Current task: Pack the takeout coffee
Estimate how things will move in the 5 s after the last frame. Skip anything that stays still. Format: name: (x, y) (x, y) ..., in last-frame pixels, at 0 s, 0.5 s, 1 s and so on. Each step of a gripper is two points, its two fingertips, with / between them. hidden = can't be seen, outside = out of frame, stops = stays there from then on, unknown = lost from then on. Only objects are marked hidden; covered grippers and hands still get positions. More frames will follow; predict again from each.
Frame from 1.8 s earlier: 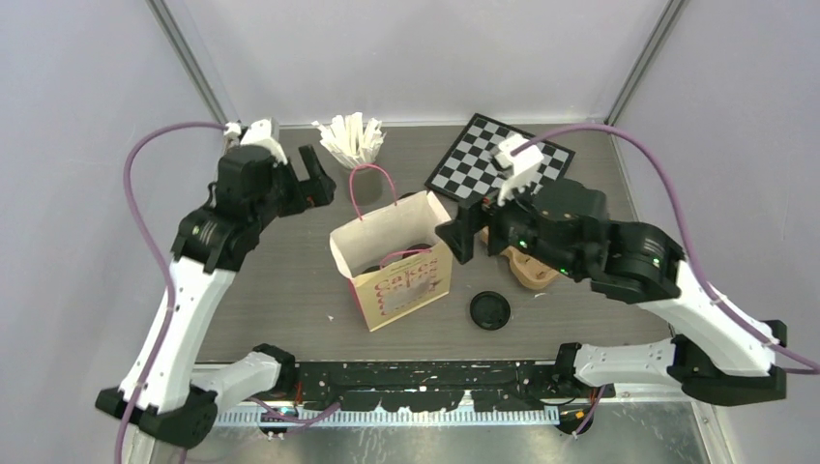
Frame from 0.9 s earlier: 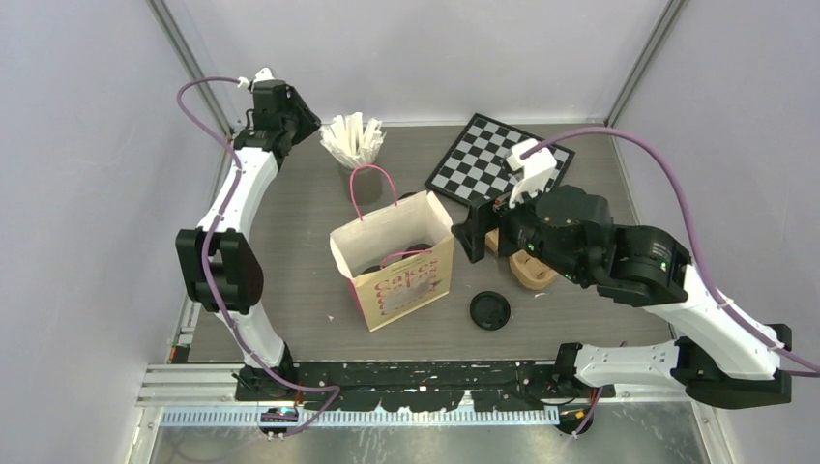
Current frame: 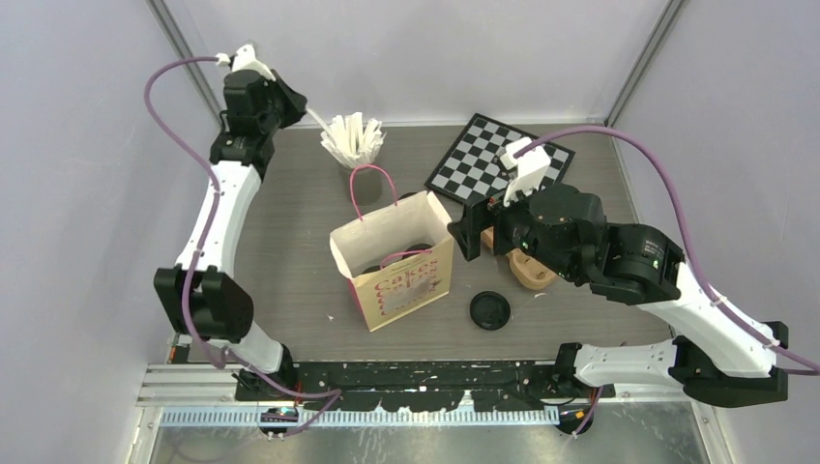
white wrapped straw: (333, 136) (337, 170) (340, 204) (356, 221) (375, 234) (395, 247) stops
robot's left gripper: (301, 97)/(302, 97) (271, 83)/(272, 83) (292, 140)/(293, 140) (324, 147)/(325, 146) (399, 187)/(402, 187) (312, 161)/(346, 154) (296, 138)/(315, 126) (319, 123)/(332, 115) (336, 159)/(345, 150) stops
robot's right gripper: (450, 224)/(491, 204) (465, 226)/(504, 205) (476, 235)/(514, 212) (488, 238)/(526, 213) (490, 241)/(527, 216) (485, 241)/(524, 216) (490, 240)/(530, 219) (477, 227)/(520, 211) (463, 225)/(506, 207) stops

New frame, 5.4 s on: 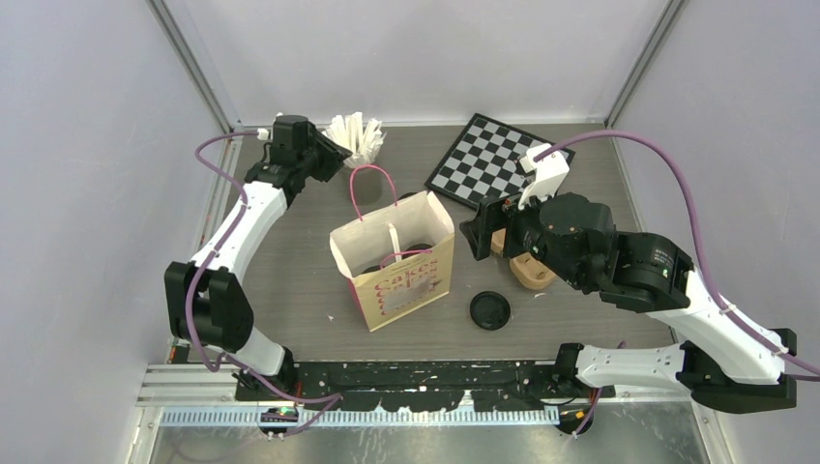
white wrapped straw: (348, 158) (348, 158) (348, 158) (349, 155) (350, 147) (352, 128) (374, 155) (378, 201) (388, 224) (393, 242) (393, 246)
robot's left gripper: (341, 161)/(347, 152) (344, 163)/(349, 155) (346, 160)/(346, 159) (345, 158)/(345, 157) (339, 147)/(340, 147) (315, 129)/(316, 128) (329, 157)/(330, 157) (330, 206)/(331, 205) (349, 225)/(350, 224) (349, 222)/(359, 217) (307, 179)/(336, 177)
robot's right gripper: (462, 224)/(504, 209) (462, 224)/(504, 209) (462, 224)/(504, 209) (465, 223)/(506, 208) (470, 223)/(511, 207) (479, 222)/(519, 205) (485, 225)/(526, 207) (500, 226)/(539, 209) (502, 226)/(542, 209) (504, 231)/(544, 215) (524, 233)/(566, 223)

